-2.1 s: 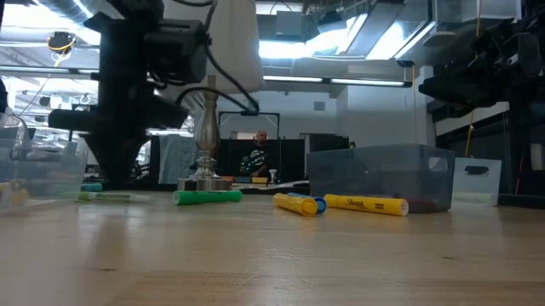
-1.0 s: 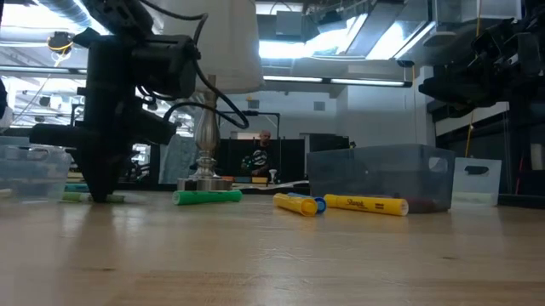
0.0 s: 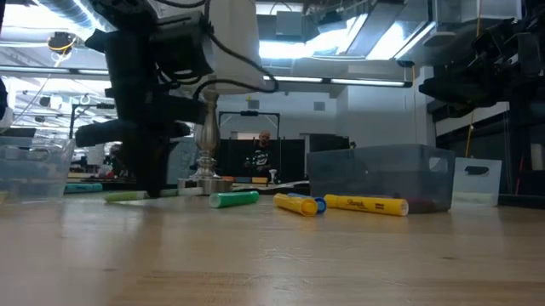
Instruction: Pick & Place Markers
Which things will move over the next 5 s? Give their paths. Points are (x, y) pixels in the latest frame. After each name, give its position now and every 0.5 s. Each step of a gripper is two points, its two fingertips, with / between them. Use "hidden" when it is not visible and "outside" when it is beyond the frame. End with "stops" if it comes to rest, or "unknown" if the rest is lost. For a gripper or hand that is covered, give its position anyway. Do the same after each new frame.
thin lime-green and white marker: (154, 194) (209, 168) (259, 139) (287, 97) (307, 61) (321, 41) (349, 49) (362, 74) (370, 101) (374, 137) (375, 156)
thick green marker: (234, 199) (248, 200) (257, 200) (246, 199) (240, 199) (246, 200) (254, 201) (248, 200) (244, 200) (249, 200) (252, 200)
robot's left gripper: (159, 196)/(158, 196) (213, 178)/(212, 179) (267, 137)/(267, 137) (296, 94)/(297, 94) (311, 54)/(312, 54) (317, 31)/(317, 30) (355, 51)/(356, 50) (369, 69)/(369, 70) (368, 105)/(368, 107) (375, 147)/(375, 149) (377, 151)/(376, 153)

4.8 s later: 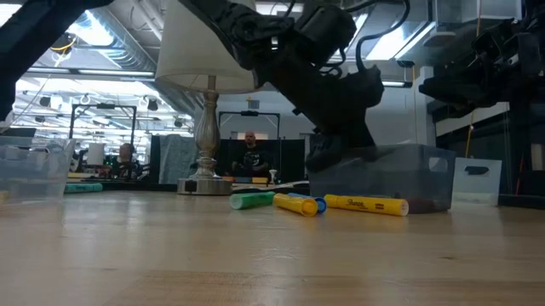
robot's left gripper: (376, 154)/(376, 157) (377, 145)/(376, 152) (368, 133)/(367, 144) (381, 97)/(381, 108) (348, 85)/(348, 91) (279, 99)/(278, 104) (199, 103)/(200, 107) (138, 99)/(143, 107) (105, 120)/(111, 133) (96, 122)/(107, 135) (87, 146)/(99, 156)

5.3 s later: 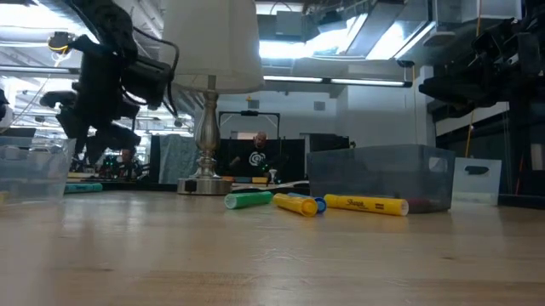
robot's left gripper: (80, 153)/(92, 163) (84, 164)/(96, 171) (69, 175)/(82, 182) (66, 177)/(78, 184) (69, 176)/(80, 183) (72, 173)/(81, 181) (77, 171)/(83, 179) (78, 174)/(90, 181) (72, 173)/(91, 177) (72, 151)/(91, 151) (66, 149)/(83, 146)

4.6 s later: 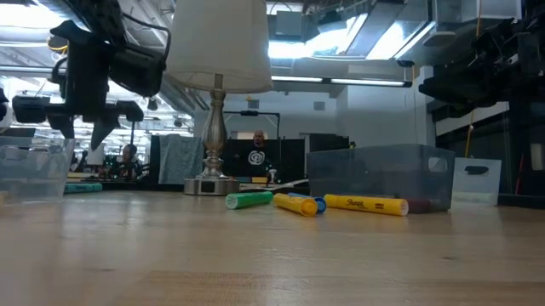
robot's left gripper: (71, 150)/(91, 149) (65, 150)/(81, 146) (59, 161)/(77, 160) (68, 162)/(86, 161) (97, 162)/(108, 157) (93, 160)/(101, 154) (89, 168)/(98, 163) (94, 162)/(106, 157) (89, 175)/(101, 172) (74, 165)/(89, 162) (78, 154)/(96, 156)

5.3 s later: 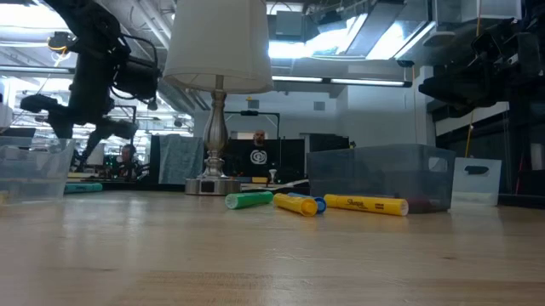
teal marker: (83, 188) (83, 188) (82, 188) (88, 188) (84, 189) (86, 189) (88, 189) (125, 189) (179, 190) (173, 190) (171, 190)
robot's left gripper: (67, 154)/(85, 159) (55, 158)/(71, 165) (48, 166)/(64, 175) (53, 173)/(70, 180) (89, 178)/(105, 181) (41, 167)/(60, 174) (60, 184)/(78, 189) (87, 187)/(103, 191) (110, 187)/(126, 191) (133, 161)/(149, 159) (125, 172)/(142, 169)

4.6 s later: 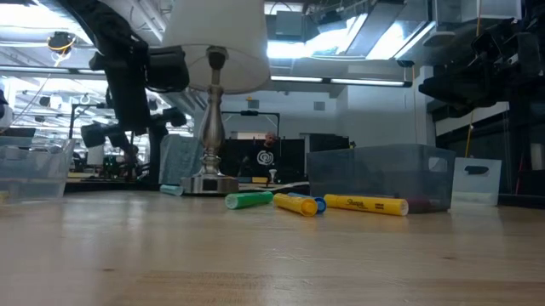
robot's left gripper: (138, 162)/(154, 158) (118, 177)/(136, 174) (98, 192)/(116, 188) (105, 181)/(121, 174) (127, 169)/(140, 160) (140, 180)/(151, 170) (147, 176)/(157, 165) (153, 184)/(163, 173) (159, 189)/(168, 179) (161, 190)/(171, 180) (162, 187)/(172, 176)

